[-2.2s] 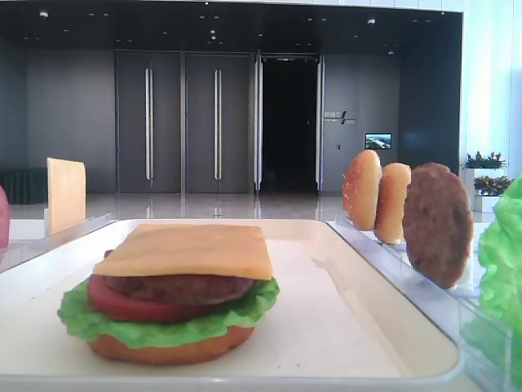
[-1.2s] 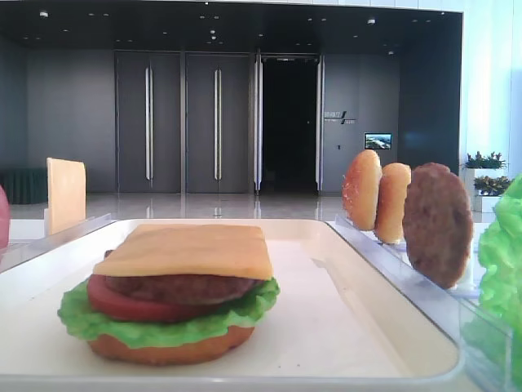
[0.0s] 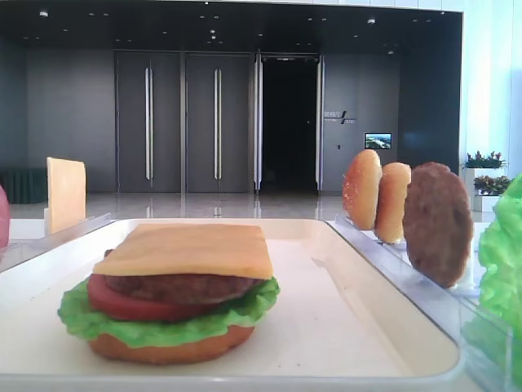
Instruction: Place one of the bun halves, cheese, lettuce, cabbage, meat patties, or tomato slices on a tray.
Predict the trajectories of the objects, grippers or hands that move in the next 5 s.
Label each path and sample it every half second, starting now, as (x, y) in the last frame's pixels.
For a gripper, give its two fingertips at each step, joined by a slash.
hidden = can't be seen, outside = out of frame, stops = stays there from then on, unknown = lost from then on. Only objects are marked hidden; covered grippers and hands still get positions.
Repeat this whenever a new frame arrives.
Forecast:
robot's right gripper: outside outside outside (473, 33)/(513, 36) (384, 21)/(422, 29) (361, 27)/(403, 36) (350, 92)/(391, 99) (346, 130)/(386, 135) (341, 154)/(380, 159) (337, 172)/(376, 177) (341, 173)/(367, 177)

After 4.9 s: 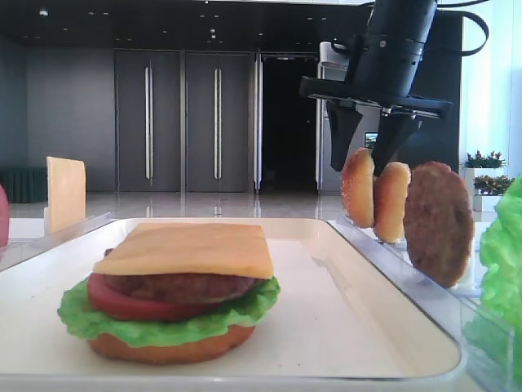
sesame bun top: (358, 188) (362, 161) (370, 128) (392, 73) (423, 61) (451, 49) (306, 33) (161, 17) (47, 11) (84, 84) (150, 163)
robot's right gripper: (339, 173)/(368, 177) (347, 175)/(364, 177) (359, 110)/(376, 113) (380, 58)/(399, 62) (400, 33)/(421, 38) outside outside outside outside (118, 59)/(141, 99) (158, 100)/(178, 134)

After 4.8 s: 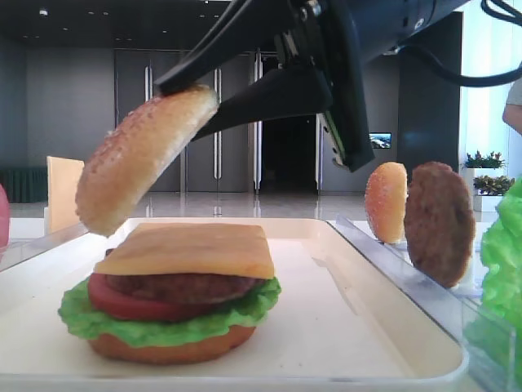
sesame bun top: (145, 158) (156, 170) (162, 179) (162, 179) (162, 179) (167, 184) (187, 199) (195, 210) (196, 215) (197, 220) (198, 224)
robot's right gripper: (156, 97)/(175, 131) (164, 109)/(184, 142) (169, 118)/(189, 149) (169, 118)/(189, 150) (169, 118)/(189, 150) (166, 115)/(199, 165) (190, 153)/(228, 197) (196, 155)/(248, 208) (249, 88)/(299, 133) outside outside

